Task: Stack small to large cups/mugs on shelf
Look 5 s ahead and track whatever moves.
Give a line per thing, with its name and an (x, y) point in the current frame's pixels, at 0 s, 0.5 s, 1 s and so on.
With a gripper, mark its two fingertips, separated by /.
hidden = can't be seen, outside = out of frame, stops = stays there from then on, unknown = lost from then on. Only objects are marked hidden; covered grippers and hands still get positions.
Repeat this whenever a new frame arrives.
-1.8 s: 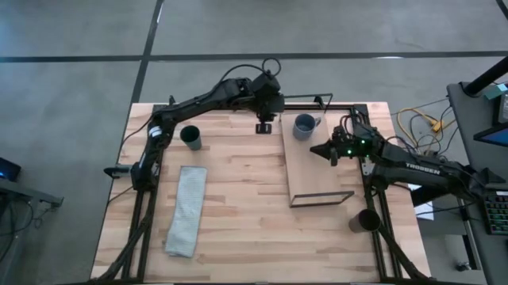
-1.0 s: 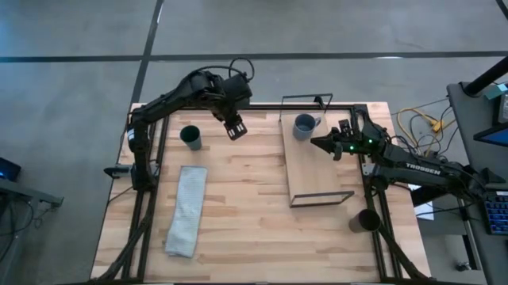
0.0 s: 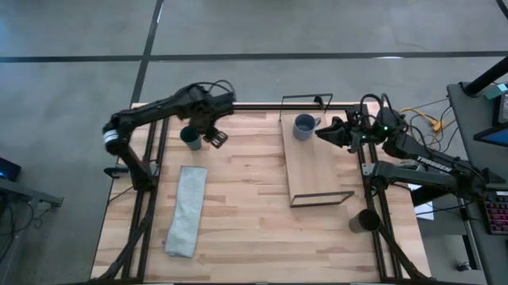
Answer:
dark green cup: (191, 138) (191, 138) (191, 138) (191, 138) (193, 138) (201, 138) (218, 136) (251, 137) (283, 140) (296, 150) (297, 155)
robot's left gripper: (205, 134)/(209, 138) (194, 139)/(199, 142) (197, 136)/(201, 138) (197, 137)/(202, 139) (196, 139)/(200, 141) (202, 140)/(202, 140) (220, 132)/(220, 132) (250, 140)/(250, 140) (278, 144)/(278, 144) (290, 153)/(290, 153) (292, 159)/(292, 159)

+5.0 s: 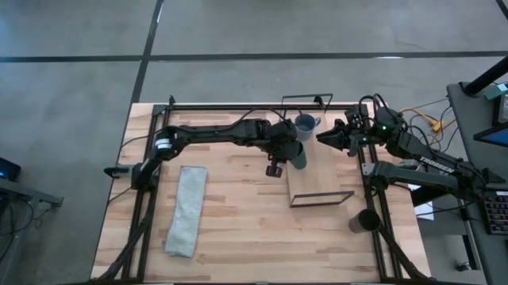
dark green cup: (297, 155) (297, 155) (299, 157) (303, 160) (303, 160) (302, 160) (304, 158) (307, 156) stops
robot's left gripper: (292, 159)/(292, 159) (291, 159)/(291, 159) (294, 157)/(294, 159) (300, 155)/(299, 157) (299, 150)/(299, 152) (290, 152)/(290, 152) (290, 168)/(290, 168) (296, 167)/(296, 167) (301, 159)/(301, 159) (293, 159)/(293, 159) (292, 159)/(292, 159)
robot's right gripper: (319, 139)/(317, 136) (319, 139)/(317, 136) (319, 139)/(317, 136) (319, 139)/(317, 136) (317, 149)/(317, 147) (309, 146)/(309, 146) (307, 147)/(307, 147) (306, 148)/(306, 148) (306, 148)/(306, 148) (317, 144)/(317, 144) (352, 160)/(352, 160)

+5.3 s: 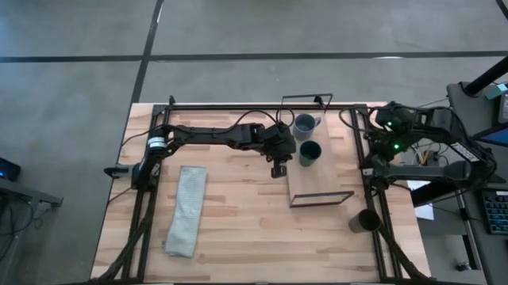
robot's left gripper: (292, 158)/(292, 158) (292, 157)/(292, 157) (291, 154)/(291, 154) (291, 152)/(291, 152) (289, 145)/(289, 145) stops
robot's right gripper: (359, 167)/(359, 166) (359, 175)/(358, 172) (360, 168)/(360, 165) (364, 169)/(364, 166) (355, 147)/(355, 144) (353, 139)/(353, 137) (355, 157)/(355, 155) (365, 185)/(365, 183) (376, 200)/(376, 198) (374, 205)/(374, 203) (370, 208)/(370, 207)

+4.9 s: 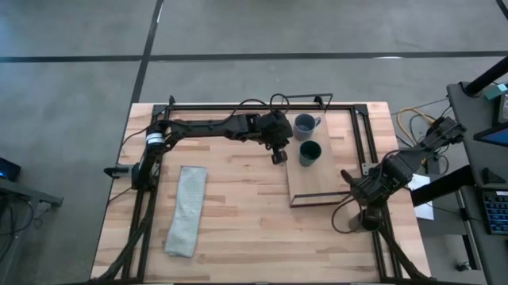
robot's right gripper: (372, 207)/(372, 205) (369, 210)/(369, 209) (370, 214)/(370, 213) (367, 216)/(367, 215) (367, 216)/(367, 216) (370, 215)/(370, 215) (374, 214)/(374, 211) (370, 212)/(370, 206) (368, 212)/(368, 207) (366, 210)/(366, 207) (374, 211)/(374, 211)

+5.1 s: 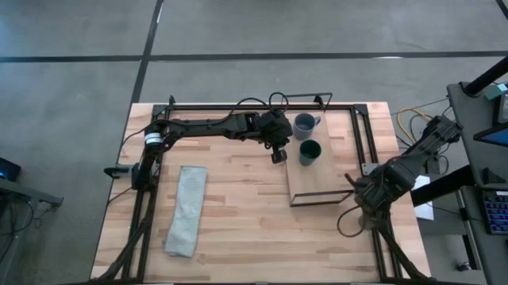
tall dark gray cup: (372, 218) (365, 210) (362, 216) (343, 187) (331, 166) (327, 162) (324, 169) (321, 175) (318, 180) stops
robot's left gripper: (289, 141)/(289, 141) (289, 141)/(289, 141) (289, 141)/(289, 141) (289, 141)/(289, 141) (288, 137)/(288, 137) (271, 131)/(271, 131) (263, 122)/(263, 122) (262, 122)/(262, 122) (254, 116)/(254, 116) (250, 116)/(250, 116) (248, 118)/(248, 118)
robot's right gripper: (379, 207)/(379, 206) (373, 201)/(373, 201) (374, 205)/(374, 205) (354, 174)/(354, 174) (348, 156)/(348, 156) (345, 156)/(345, 156) (339, 162)/(339, 162) (331, 172)/(331, 172) (327, 175)/(327, 175) stops

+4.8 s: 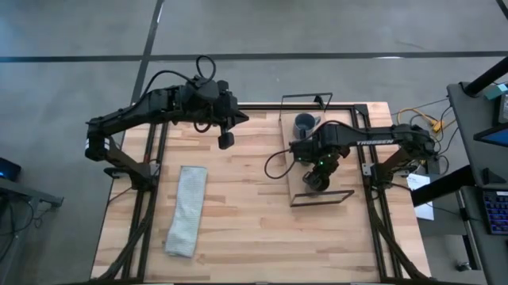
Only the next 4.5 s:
robot's left gripper: (248, 118)/(248, 118) (248, 118)/(248, 118) (248, 118)/(248, 118) (248, 118)/(248, 118) (248, 118)/(248, 118) (248, 115)/(248, 115) (247, 114)/(247, 114) (247, 114)/(247, 114) (246, 112)/(246, 112) (231, 102)/(231, 102)
robot's right gripper: (324, 176)/(324, 176) (324, 175)/(324, 175) (323, 175)/(323, 175) (320, 175)/(320, 175) (320, 172)/(320, 172) (319, 173)/(321, 171) (319, 174)/(320, 171) (314, 171)/(315, 168) (306, 164)/(306, 161) (302, 157)/(303, 154)

